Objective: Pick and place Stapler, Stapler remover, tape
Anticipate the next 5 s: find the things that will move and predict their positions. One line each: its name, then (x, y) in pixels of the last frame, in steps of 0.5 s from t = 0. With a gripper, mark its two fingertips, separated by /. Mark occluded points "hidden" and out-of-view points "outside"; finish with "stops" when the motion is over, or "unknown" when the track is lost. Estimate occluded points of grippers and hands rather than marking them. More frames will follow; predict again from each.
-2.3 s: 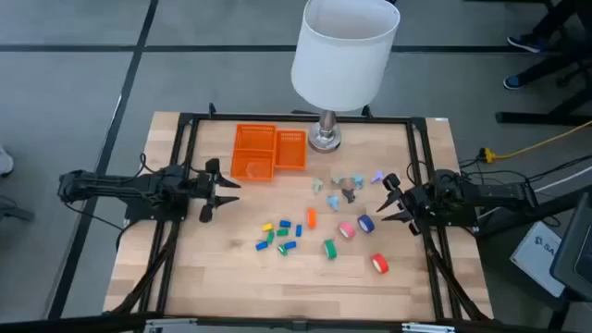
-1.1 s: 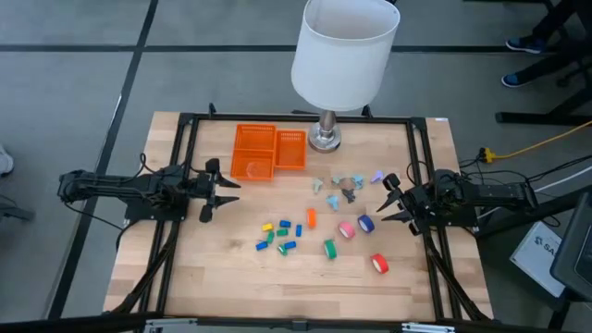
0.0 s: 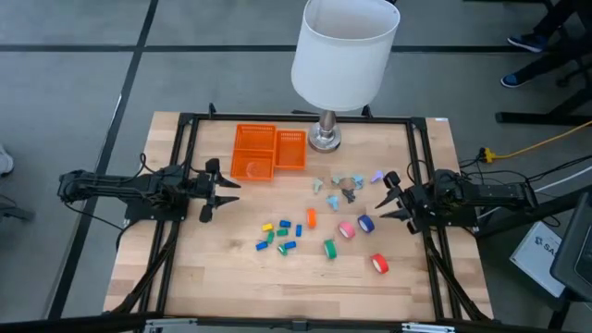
right gripper: (375, 208)/(379, 217) (369, 198)/(372, 208) (364, 189)/(365, 198) (350, 207)/(353, 215) (341, 210)/(343, 218) (336, 199)/(337, 207) (337, 183)/(339, 191) (336, 193)/(339, 202) (334, 198)/(336, 205) (334, 200)/(335, 203) (329, 200)/(331, 203)

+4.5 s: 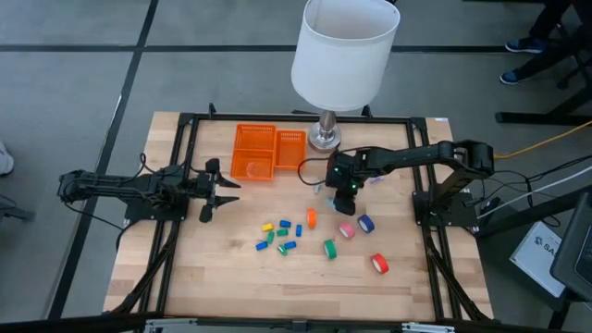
light blue staple remover: (332, 203) (328, 202) (307, 191) (289, 167) (289, 159) (295, 155) (300, 152) (301, 154) (297, 156) stops
right gripper: (334, 200)/(335, 203) (329, 200)/(331, 203) (311, 190)/(312, 193) (293, 170)/(294, 173) (293, 162)/(294, 165) (298, 157)/(298, 160) (302, 153)/(302, 157) (302, 154)/(302, 159) (304, 153)/(301, 161) (308, 154)/(306, 164) (315, 161)/(314, 170)

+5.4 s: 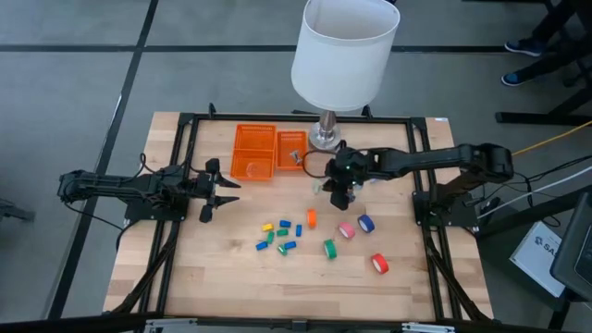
pale gray-green staple remover: (317, 186) (317, 186) (317, 186) (317, 185) (319, 184) (319, 184) (319, 183) (316, 179) (310, 170) (304, 159) (302, 148)
right gripper: (323, 181)/(323, 190) (324, 180)/(324, 189) (319, 181)/(317, 190) (320, 179)/(317, 188) (322, 177)/(318, 186) (324, 177)/(320, 185) (320, 177)/(319, 184) (316, 177)/(316, 181) (308, 172)/(308, 175) (303, 161)/(303, 164) (305, 148)/(305, 152)

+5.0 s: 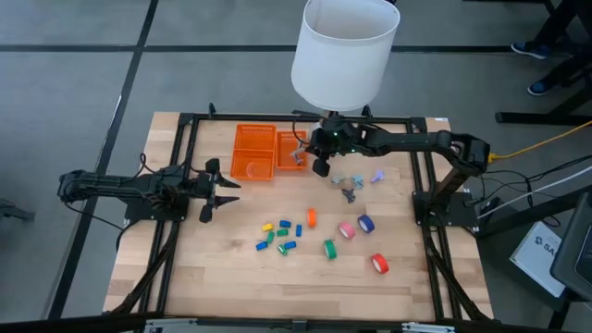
right gripper: (305, 148)/(305, 152) (304, 148)/(304, 152) (303, 148)/(303, 152) (303, 147)/(302, 154) (303, 146)/(301, 154) (301, 158)/(299, 167) (298, 170)/(297, 179) (303, 179)/(304, 188) (322, 182)/(323, 191) (340, 185)/(342, 195) (346, 188)/(347, 197)

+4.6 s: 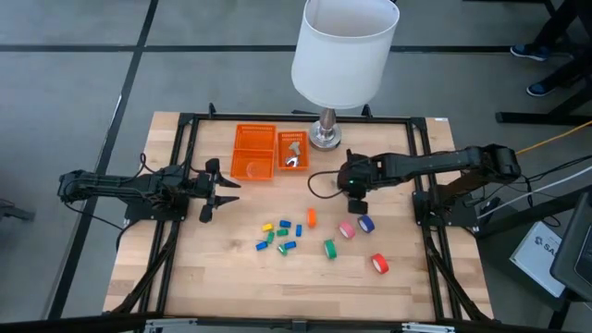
black staple remover: (349, 195) hidden hidden hidden hidden hidden (312, 179) (296, 158) (293, 152) stops
right gripper: (344, 186)/(346, 195) (346, 189)/(347, 198) (346, 191)/(347, 199) (344, 191)/(345, 198) (342, 192)/(342, 198) (335, 190)/(335, 195) (311, 176)/(311, 181) (297, 154)/(297, 159) (295, 149)/(293, 154) (293, 148)/(290, 154) (291, 147)/(288, 155)

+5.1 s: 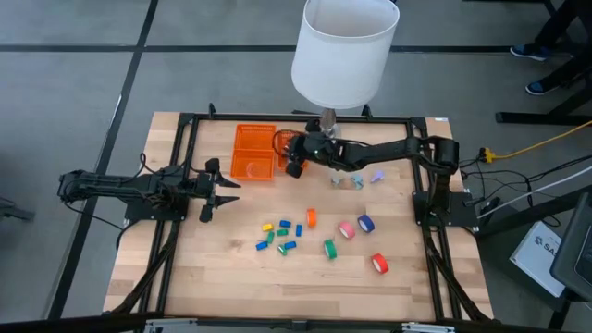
right gripper: (290, 148)/(287, 156) (286, 167)/(285, 177) (298, 192)/(300, 202) (321, 190)/(321, 199) (334, 188)/(334, 197) (337, 187)/(337, 195) (337, 184)/(337, 192) (337, 181)/(337, 189) (336, 178)/(336, 187) stops

